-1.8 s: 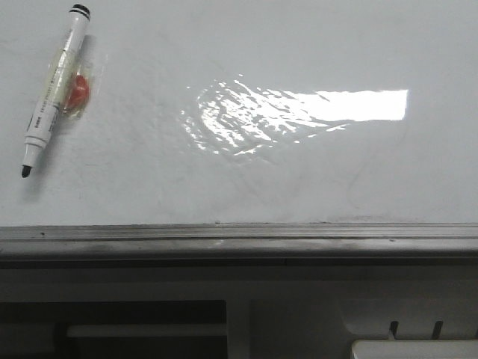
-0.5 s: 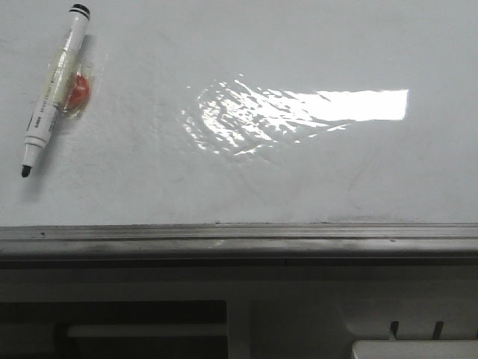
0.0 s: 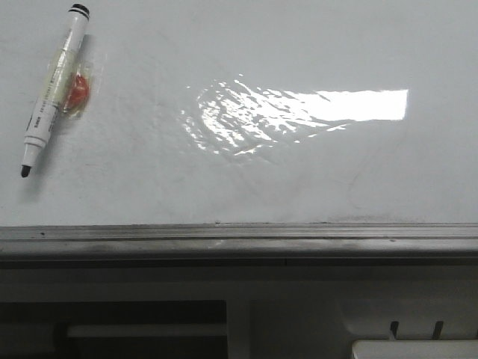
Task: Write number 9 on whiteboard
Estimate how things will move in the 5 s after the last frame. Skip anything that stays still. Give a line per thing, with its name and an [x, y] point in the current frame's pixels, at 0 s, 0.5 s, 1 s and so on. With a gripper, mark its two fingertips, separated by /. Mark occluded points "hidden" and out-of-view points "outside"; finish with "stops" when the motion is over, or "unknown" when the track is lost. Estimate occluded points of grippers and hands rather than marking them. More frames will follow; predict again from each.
white marker with taped red magnet: [55, 90] [55, 90] [55, 90] [55, 90] [55, 90] [55, 90] [55, 90] [55, 90] [57, 89] [66, 82] [125, 81]
left gripper: outside outside outside outside outside outside [4, 91]/[0, 105] [41, 108]/[0, 123] [67, 129]/[9, 142] [69, 131]/[19, 140] [103, 148]/[71, 132]

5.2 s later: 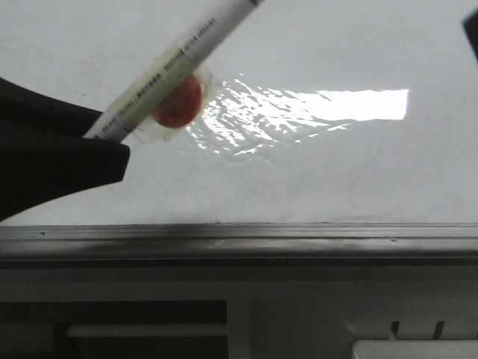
white marker with taped red magnet: [161, 83] [167, 98] [169, 104] [170, 103] [173, 100] [195, 67] [237, 12] [277, 0] [248, 12] [279, 43] [310, 73]
left gripper: [125, 162]/[103, 129] [130, 176]/[109, 139] [131, 182]/[112, 144] [132, 181]/[114, 139] [132, 179]/[117, 132] [35, 50]/[31, 35] [0, 16]/[0, 0] [1, 24]/[0, 0] stops
right gripper: [471, 41]/[477, 49] [276, 67]/[324, 66] [186, 81]/[247, 78] [178, 72]/[227, 73] [179, 71]/[214, 73] [205, 34]/[235, 41] [248, 0]/[275, 0] [285, 0]/[310, 0] [256, 7]/[281, 8] [289, 25]/[313, 29] [321, 43]/[345, 50]

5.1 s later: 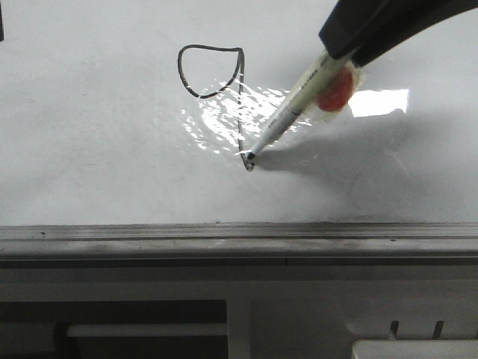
white marker with taped red magnet: [317, 79] [226, 87] [199, 84] [188, 77] [190, 77] [191, 74] [189, 70] [171, 73] [127, 87] [84, 101] [96, 104]
left gripper: [1, 25]/[0, 0] [84, 109]/[65, 70] [138, 139]/[112, 99] [185, 156]/[153, 117] [186, 154]/[155, 115] [185, 152]/[155, 115] [184, 149]/[153, 117] [170, 148]/[136, 121] [136, 147]/[97, 127] [102, 146]/[58, 133] [117, 147]/[76, 136]
right gripper: [328, 46]/[352, 54] [242, 40]/[274, 51] [217, 30]/[252, 46] [207, 21]/[243, 40] [208, 22]/[244, 41] [202, 18]/[248, 43] [185, 7]/[255, 46] [172, 0]/[260, 46] [166, 0]/[260, 42] [161, 0]/[260, 38] [161, 0]/[260, 39]

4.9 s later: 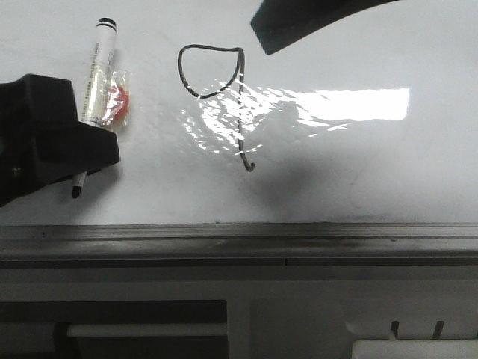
white marker with taped red magnet: [95, 104] [100, 105] [99, 106] [101, 108] [108, 114] stops
left gripper: [116, 148]/[75, 136] [122, 145]/[84, 136] [122, 144]/[82, 133] [125, 142]/[83, 132] [137, 132]/[87, 127] [131, 134]/[81, 134] [92, 133]/[53, 148] [39, 52]/[20, 55] [7, 4]/[0, 0] outside outside
right gripper: [161, 0]/[260, 39] [161, 0]/[260, 40] [162, 0]/[260, 41] [162, 0]/[260, 41] [163, 0]/[260, 41] [165, 0]/[262, 45] [169, 0]/[264, 47] [168, 0]/[261, 18] [168, 0]/[259, 0] outside outside

